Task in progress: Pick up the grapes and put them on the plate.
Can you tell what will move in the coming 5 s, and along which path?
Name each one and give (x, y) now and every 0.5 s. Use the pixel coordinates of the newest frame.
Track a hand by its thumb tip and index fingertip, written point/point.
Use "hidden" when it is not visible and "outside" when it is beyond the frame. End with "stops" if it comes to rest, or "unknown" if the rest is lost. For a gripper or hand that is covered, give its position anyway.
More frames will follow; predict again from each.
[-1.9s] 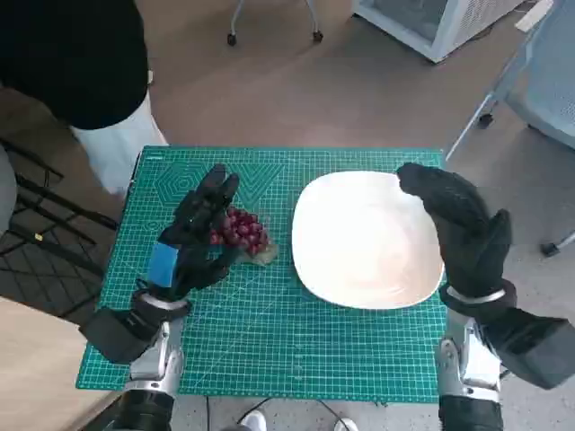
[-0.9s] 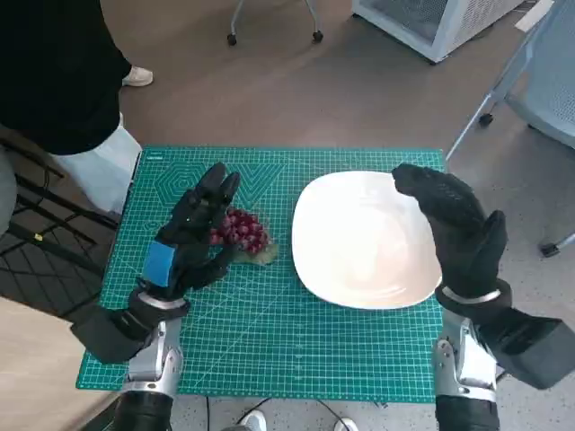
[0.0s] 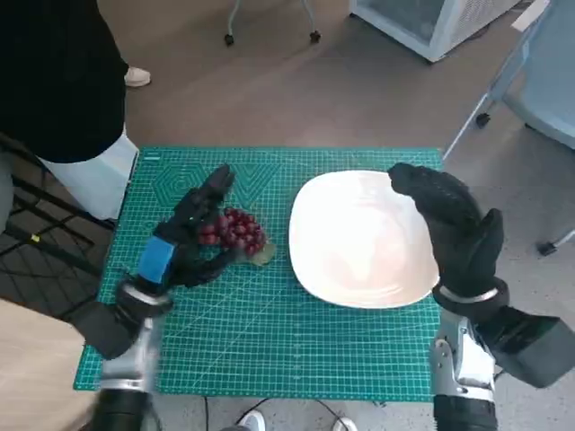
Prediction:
left black-gloved robot hand: (239, 253)/(231, 175) (223, 266)/(223, 171) (224, 281)/(230, 188) (235, 266)/(242, 186) (241, 258)/(251, 185) (245, 252)/(255, 191) (247, 251)/(254, 195) (247, 251)/(255, 199) (246, 249)/(258, 205) (244, 248)/(261, 212) (244, 247)/(261, 215)

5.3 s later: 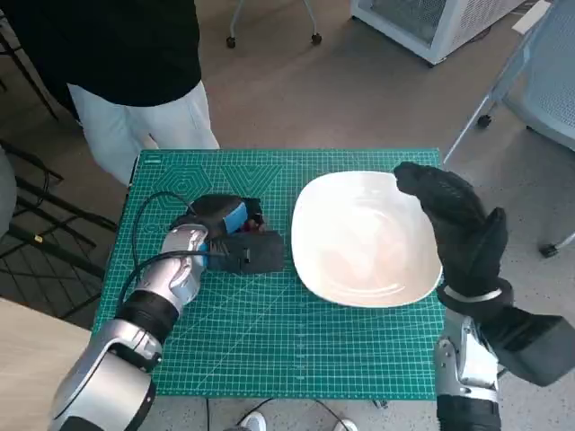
bunch of red grapes: (230, 234) (230, 234) (228, 233) (226, 218) (231, 214) (235, 210) (304, 206) (358, 210) (379, 223) (379, 229) (379, 234)
left black-gloved robot hand: (244, 247)/(261, 217) (244, 246)/(261, 217) (242, 244)/(257, 215) (239, 233)/(259, 196) (242, 232)/(263, 191) (244, 231)/(267, 187) (309, 226)/(338, 181) (363, 231)/(395, 186) (385, 244)/(419, 201) (387, 247)/(421, 201) (388, 247)/(422, 193)
right black-gloved robot hand: (500, 211)/(400, 167) (500, 210)/(400, 167) (502, 209)/(401, 166) (504, 206)/(402, 163) (507, 204)/(403, 161) (509, 202)/(405, 159) (531, 207)/(421, 159) (551, 215)/(437, 161) (565, 224)/(449, 165) (567, 227)/(452, 166) (562, 228)/(450, 167)

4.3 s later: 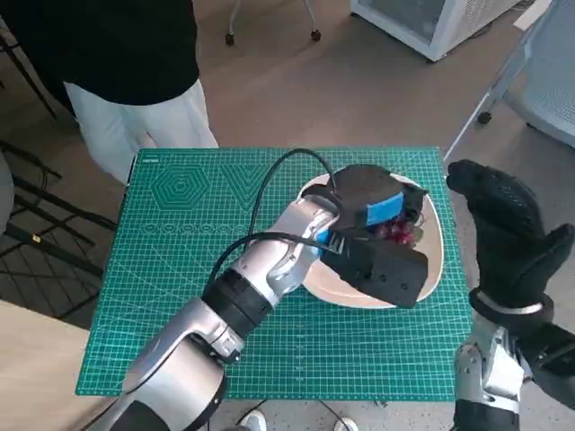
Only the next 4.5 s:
bunch of red grapes: (379, 227) (379, 232) (378, 237) stops
left black-gloved robot hand: (386, 247)/(420, 204) (388, 247)/(422, 196) (389, 247)/(423, 189) (387, 235)/(415, 165) (344, 208)/(350, 129) (288, 206)/(284, 124) (245, 221)/(246, 141) (234, 228)/(236, 150) (232, 231)/(235, 154) (235, 234)/(240, 157)
right black-gloved robot hand: (570, 227)/(453, 166) (564, 228)/(451, 167) (558, 228)/(448, 168) (555, 229)/(445, 168) (549, 227)/(439, 167) (540, 225)/(431, 166) (533, 223)/(424, 167) (528, 219)/(419, 167) (522, 217)/(414, 166) (506, 213)/(400, 164)

